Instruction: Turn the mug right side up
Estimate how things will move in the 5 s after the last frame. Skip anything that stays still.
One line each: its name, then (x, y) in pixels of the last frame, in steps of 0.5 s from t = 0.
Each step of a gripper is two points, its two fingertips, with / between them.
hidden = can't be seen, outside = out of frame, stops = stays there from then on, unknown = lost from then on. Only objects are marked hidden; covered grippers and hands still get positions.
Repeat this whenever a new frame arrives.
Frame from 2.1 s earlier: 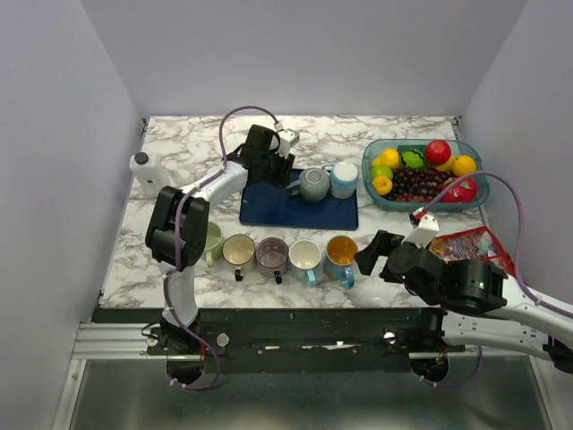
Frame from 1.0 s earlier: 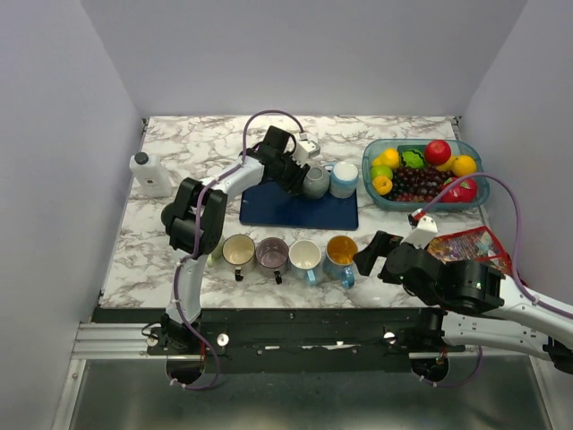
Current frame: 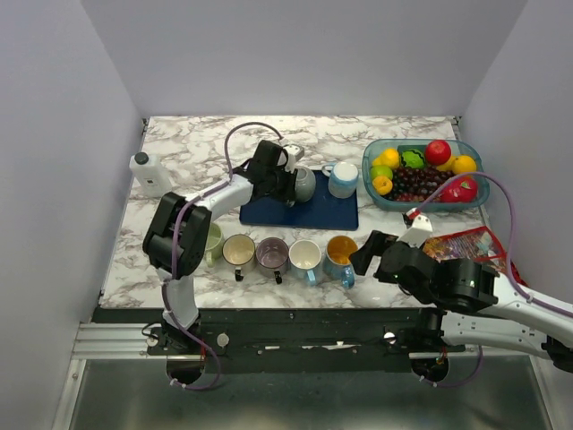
grey-green glazed mug: (302, 185) (309, 144) (315, 109) (314, 115) (313, 120) (314, 126) (342, 141) (385, 190) (380, 247) (375, 252) (370, 257)
robot's left gripper: (293, 196)/(296, 197) (308, 154)/(310, 154) (306, 138)/(306, 140) (298, 156)/(298, 159) (300, 160)/(300, 163) (300, 158)/(300, 162) (300, 153)/(314, 167) (280, 166)/(304, 173) (280, 167)/(304, 174) (278, 171)/(302, 177) (279, 173)/(303, 178)
robot's right gripper: (352, 255)/(381, 260) (320, 228)/(347, 229) (326, 188)/(341, 177) (310, 181)/(320, 160) (299, 171)/(304, 163) (305, 161)/(305, 160) (344, 168)/(344, 168) (386, 218)/(387, 218) (385, 268)/(385, 268) (377, 280)/(378, 280) (360, 276)/(381, 276)

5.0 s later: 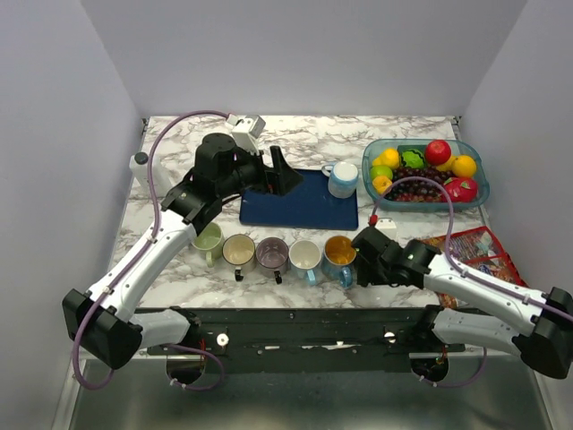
blue and white gradient mug: (343, 180) (343, 180) (343, 180) (343, 191) (343, 201) (343, 201) (343, 201) (346, 203) (346, 205) (346, 201) (346, 197)
robot's left gripper: (279, 173)/(303, 178) (299, 151)/(323, 155) (317, 149)/(333, 147) (330, 160)/(342, 161) (319, 182)/(319, 182) (318, 193)/(321, 195) (322, 174)/(333, 191) (327, 191)/(332, 210) (331, 196)/(334, 214) (327, 205)/(328, 209) (325, 201)/(329, 214)
robot's right gripper: (360, 276)/(382, 276) (367, 248)/(391, 250) (374, 252)/(397, 255) (378, 255)/(401, 259) (379, 258)/(401, 263) (379, 260)/(401, 265) (379, 261)/(401, 266) (378, 262)/(401, 267) (375, 263)/(399, 268) stops

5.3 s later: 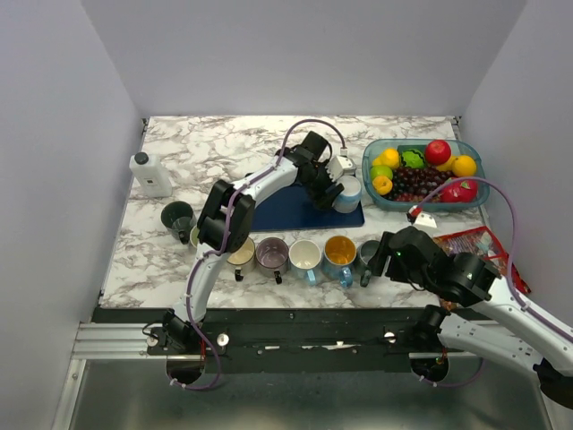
blue and white gradient mug: (346, 194) (346, 194) (346, 193) (340, 175) (325, 133) (328, 130) (331, 127) (332, 126) (340, 131) (375, 146) (410, 213)
robot's left gripper: (323, 195)/(330, 210) (325, 198)/(330, 207) (329, 198)/(329, 199) (325, 193)/(326, 195) (315, 133)/(317, 133) (328, 132)/(329, 132) (328, 146)/(328, 147) (330, 155)/(330, 155) (330, 155)/(330, 157) (320, 160)/(329, 172) (295, 180)/(316, 188)
robot's right gripper: (370, 262)/(394, 267) (369, 264)/(393, 268) (367, 265)/(391, 269) (366, 264)/(390, 269) (352, 228)/(378, 232) (334, 171)/(357, 166) (333, 160)/(346, 155) (322, 165)/(328, 160) (325, 164)/(326, 163) (368, 179)/(370, 179) (414, 240)/(417, 241)

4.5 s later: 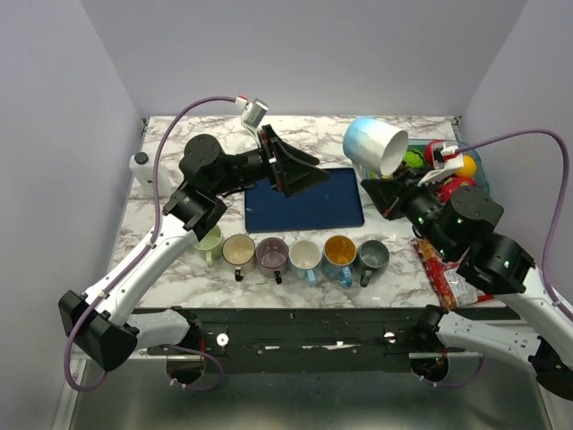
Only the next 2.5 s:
blue and white gradient mug: (375, 146) (410, 213) (401, 229) (397, 232) stops
robot's left gripper: (320, 160)/(329, 172) (295, 180)/(316, 188) (291, 184)/(312, 193) (289, 185)/(310, 195) (264, 183)/(292, 188) (203, 186)/(237, 189)
robot's right gripper: (368, 179)/(370, 179) (414, 241)/(417, 241) (405, 254)/(407, 254) (397, 258)/(399, 259) (388, 248)/(419, 252) (404, 211)/(436, 220)

